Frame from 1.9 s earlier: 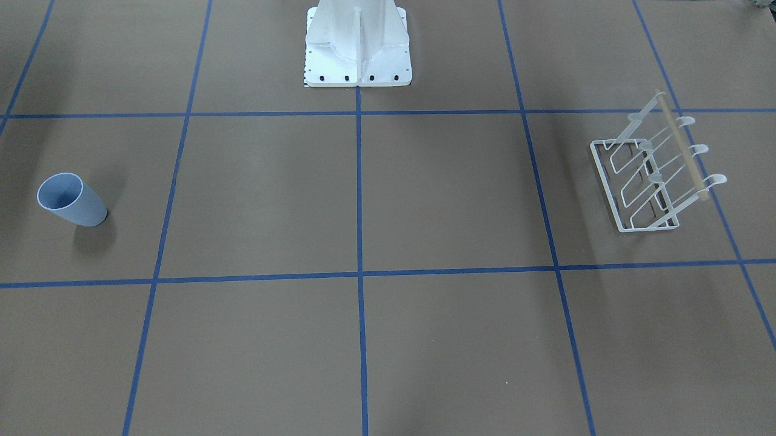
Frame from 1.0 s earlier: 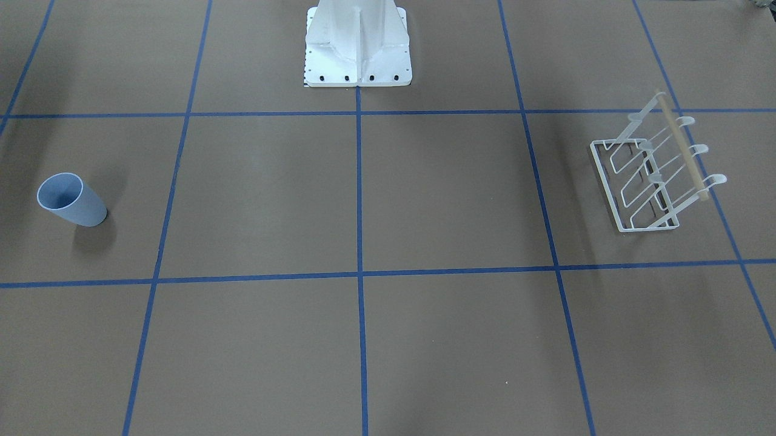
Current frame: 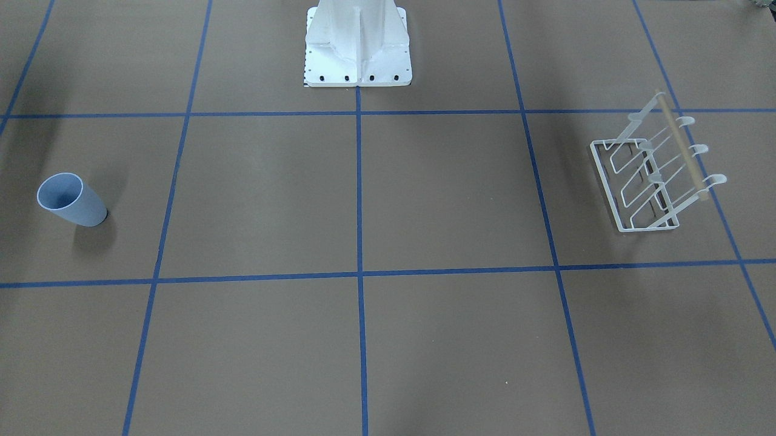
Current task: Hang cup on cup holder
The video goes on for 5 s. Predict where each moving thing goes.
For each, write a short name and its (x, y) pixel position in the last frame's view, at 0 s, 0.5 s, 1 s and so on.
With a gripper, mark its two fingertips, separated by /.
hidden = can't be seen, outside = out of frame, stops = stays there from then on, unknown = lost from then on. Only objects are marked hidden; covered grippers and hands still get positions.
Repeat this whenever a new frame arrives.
light blue cup: (72, 200) (72, 200) (72, 200) (71, 200) (78, 192) (92, 190) (106, 188) (144, 165) (201, 123) (264, 74) (324, 28)
robot's left gripper: outside outside outside outside outside outside outside outside (733, 155)/(701, 120) (624, 129)/(599, 80) (516, 105)/(498, 46)
robot's right gripper: outside outside (52, 196)/(1, 210) (59, 188)/(12, 201) (57, 194)/(48, 197) (46, 190)/(44, 191) (69, 196)/(67, 197) (108, 185)/(106, 186) (174, 128)/(172, 131) (264, 77)/(263, 79) (299, 50)/(299, 52)

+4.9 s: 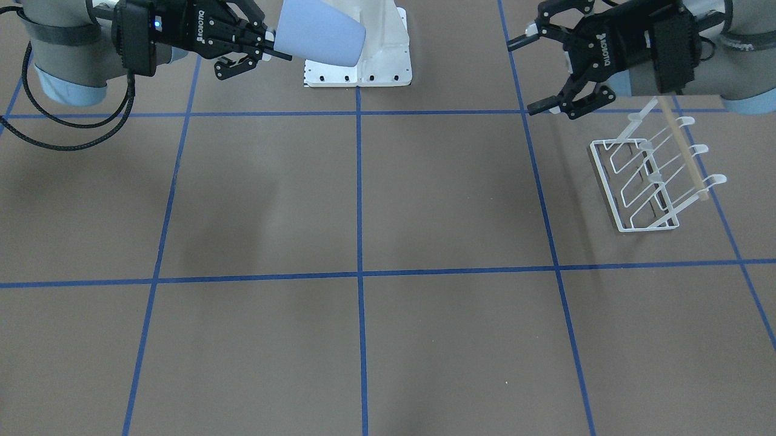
light blue cup: (319, 31) (352, 5) hidden hidden hidden hidden (406, 0) (413, 0) (416, 0) stops
robot's left gripper: (528, 110)/(509, 51) (469, 63)/outside (458, 42)/outside (458, 20)/outside (457, 17)/outside (452, 18)/outside (448, 18)/outside (446, 17)/outside (445, 16)/outside (444, 12)/outside (444, 10)/outside
robot's right gripper: (295, 52)/(294, 55) (335, 12)/(334, 15) outside outside outside/(368, 0) (373, 2)/(373, 6) (383, 3)/(383, 6) (391, 6)/(391, 9) (395, 4)/(395, 8) stops

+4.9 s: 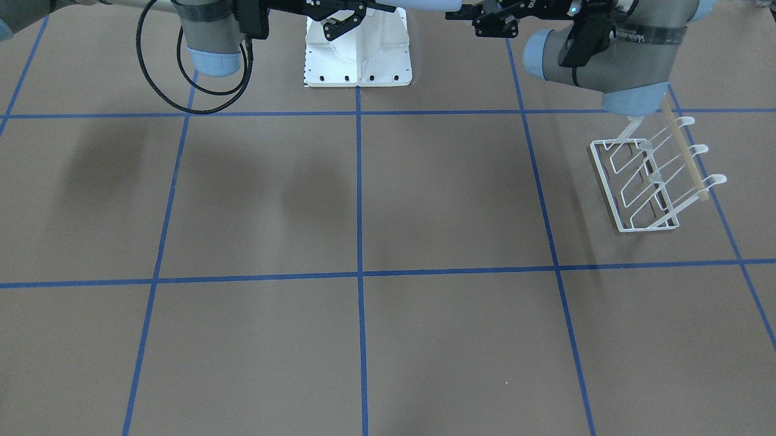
light blue cup: (420, 0) (420, 0) (420, 0) (422, 0) (423, 0) (426, 5) (430, 21) (439, 31) (460, 31) (492, 42) (555, 77)
robot's left gripper: (445, 11)/outside (443, 6)/outside (446, 10)/outside (448, 10)/outside (449, 10)/outside (451, 12)/outside (458, 34)/outside (466, 58)/(460, 16) (484, 36)/outside (532, 35)/(500, 7) (595, 68)/(557, 51)
robot's right gripper: (397, 3)/(397, 6) (397, 5)/(397, 9) outside/(396, 14) outside/(381, 37) outside/(361, 55) (333, 79)/(312, 128) (260, 176)/(223, 203) (122, 231)/(71, 245) outside outside outside

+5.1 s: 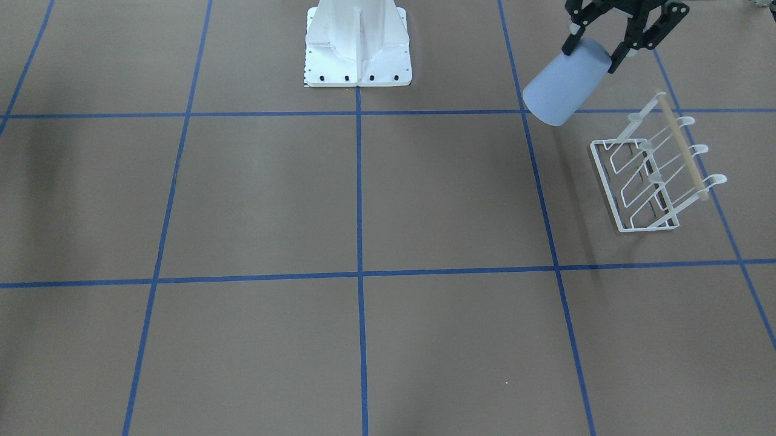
light blue cup: (565, 82) (600, 99) (636, 116) (660, 134) (667, 154) (674, 173) (674, 173) (675, 175) (674, 178) (665, 183) (656, 189)
robot's left gripper: (605, 71)/(568, 56) (661, 72)/(621, 64) (684, 92)/(643, 88) (705, 131)/(663, 127) (721, 167)/(679, 161) (711, 166)/(671, 159) (711, 165)/(672, 158) (712, 165)/(675, 158) (711, 172)/(674, 166) (707, 187)/(671, 182) (690, 188)/(656, 184)

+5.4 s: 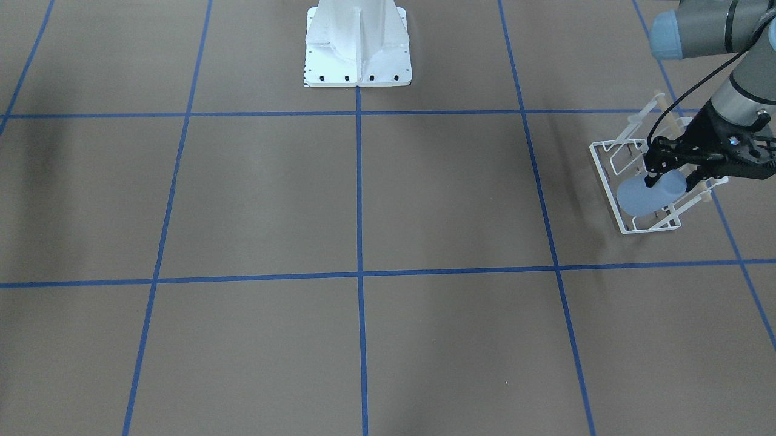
robot's left gripper: (684, 189)/(650, 185) (696, 192)/(648, 185) (709, 192)/(657, 183) outside outside outside outside outside outside stops

